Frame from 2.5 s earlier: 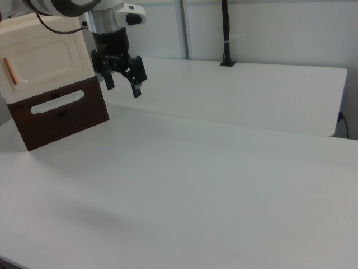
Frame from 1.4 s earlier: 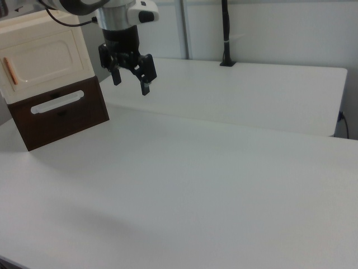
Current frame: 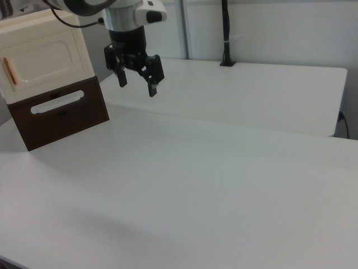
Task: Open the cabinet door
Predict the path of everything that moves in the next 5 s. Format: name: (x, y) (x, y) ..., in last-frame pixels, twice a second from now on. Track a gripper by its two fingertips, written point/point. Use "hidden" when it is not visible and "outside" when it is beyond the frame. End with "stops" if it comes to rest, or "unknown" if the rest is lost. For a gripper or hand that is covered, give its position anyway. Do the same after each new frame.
gripper: (153, 95)/(125, 87) (153, 95)/(125, 86) (153, 95)/(125, 86) (154, 95)/(127, 87) (155, 92)/(128, 83) (156, 91)/(129, 83) (152, 90)/(125, 82) (132, 96)/(101, 88) (104, 92)/(71, 87) (81, 83)/(51, 84) (52, 77)/(23, 81)

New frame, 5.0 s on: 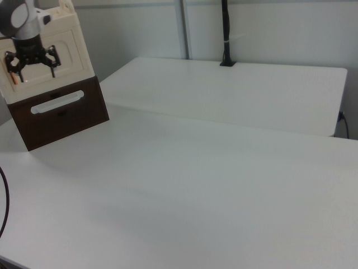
cream cabinet door with orange handle: (42, 61) (42, 61) (42, 61) (42, 61) (42, 61) (42, 61) (43, 61) (44, 62) (49, 63) (58, 64) (69, 64)
gripper: (53, 77)/(24, 81) (25, 76)/outside (13, 78)/outside (19, 76)/outside (18, 76)/(6, 80) (15, 76)/(10, 78) (15, 76)/(10, 78) (16, 78)/(11, 79) (22, 81)/(18, 81) (50, 83)/(29, 86) (70, 84)/(39, 86)

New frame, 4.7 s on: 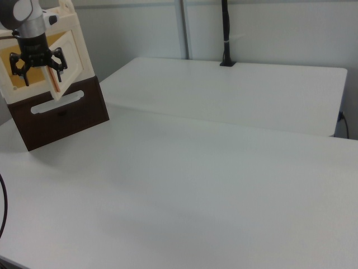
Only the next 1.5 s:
cream cabinet door with orange handle: (62, 64) (74, 64) (77, 63) (78, 63)
gripper: (60, 81)/(30, 85) (78, 85)/(45, 88) (111, 88)/(80, 88) (123, 97)/(96, 94)

